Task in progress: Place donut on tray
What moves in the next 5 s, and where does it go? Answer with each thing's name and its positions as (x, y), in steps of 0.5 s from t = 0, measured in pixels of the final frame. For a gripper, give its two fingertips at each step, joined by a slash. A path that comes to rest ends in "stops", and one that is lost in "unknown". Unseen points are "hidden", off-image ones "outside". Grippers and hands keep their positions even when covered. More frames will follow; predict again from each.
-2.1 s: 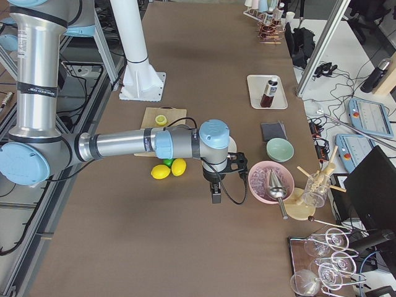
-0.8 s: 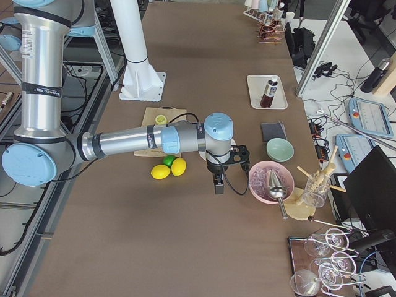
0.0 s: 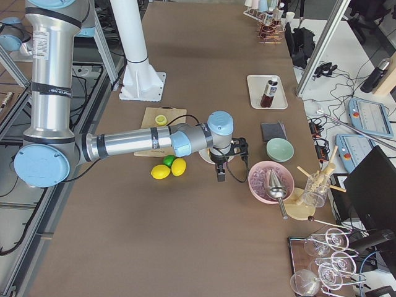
white plate: (218, 150) (218, 150) (218, 150) (218, 150) (219, 149) (221, 144) (223, 126) (225, 107) (223, 95) (218, 86) (213, 77)
golden donut: (217, 153) (217, 153) (217, 153) (217, 153) (219, 153) (221, 148) (224, 130) (227, 111) (225, 98) (220, 90) (214, 81)
robot's left gripper: outside outside outside outside outside outside outside/(215, 3) (220, 18)/(221, 20) (215, 43)/(216, 46) (210, 54)/(213, 57) (210, 56)/(213, 59)
robot's right gripper: (218, 162)/(221, 180) (220, 158)/(222, 174) (220, 160)/(220, 173) (219, 161)/(219, 173) (219, 165)/(219, 168) (222, 161)/(222, 161) (227, 143)/(227, 143) (223, 122)/(223, 123) (221, 102)/(221, 102) (214, 92)/(213, 92) (206, 85)/(206, 86)

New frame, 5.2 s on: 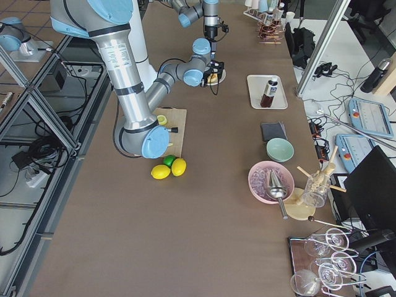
white plate: (211, 74) (212, 69) (212, 69) (212, 71) (213, 75) (229, 74) (245, 73) (260, 73) (262, 78) (265, 83) (265, 84)
golden donut: (212, 78) (213, 73) (213, 73) (214, 74) (214, 79) (231, 78) (248, 78) (264, 78) (268, 83) (271, 87) (272, 88)
robot's left gripper: (209, 57)/(212, 60) (207, 59)/(208, 62) (206, 62)/(206, 63) (206, 63)/(206, 63) (208, 63)/(208, 64) (216, 62)/(216, 62) (235, 65)/(235, 66) (253, 70)/(254, 70) (256, 76)/(256, 76) (254, 79)/(255, 79) (253, 80)/(254, 80)
robot's right gripper: (206, 83)/(205, 84) (206, 79)/(206, 80) (206, 80)/(206, 80) (207, 81)/(207, 81) (211, 76)/(209, 84) (216, 76)/(212, 90) (215, 91)/(211, 104) (216, 105)/(213, 120) (216, 110)/(213, 125) (216, 113)/(213, 128) (216, 113)/(213, 128)

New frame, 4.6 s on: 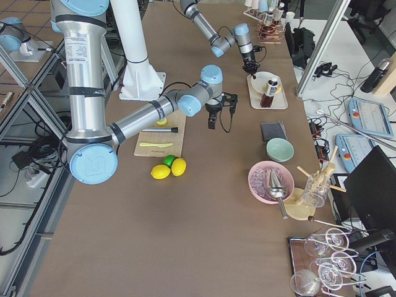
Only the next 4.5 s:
robot's left gripper: (254, 79)/(254, 79) (253, 80)/(254, 80) (252, 73)/(258, 72) (241, 53)/(245, 54) (227, 23)/(227, 25) (219, 6)/(217, 9) outside/(214, 2) outside/(214, 1) outside outside
robot's right gripper: (216, 113)/(213, 128) (216, 113)/(213, 128) (217, 115)/(214, 130) (217, 127)/(216, 143) (221, 153)/(222, 171) (222, 178)/(225, 198) (223, 188)/(226, 208) (227, 186)/(230, 206) (231, 181)/(235, 200) (230, 178)/(234, 197)

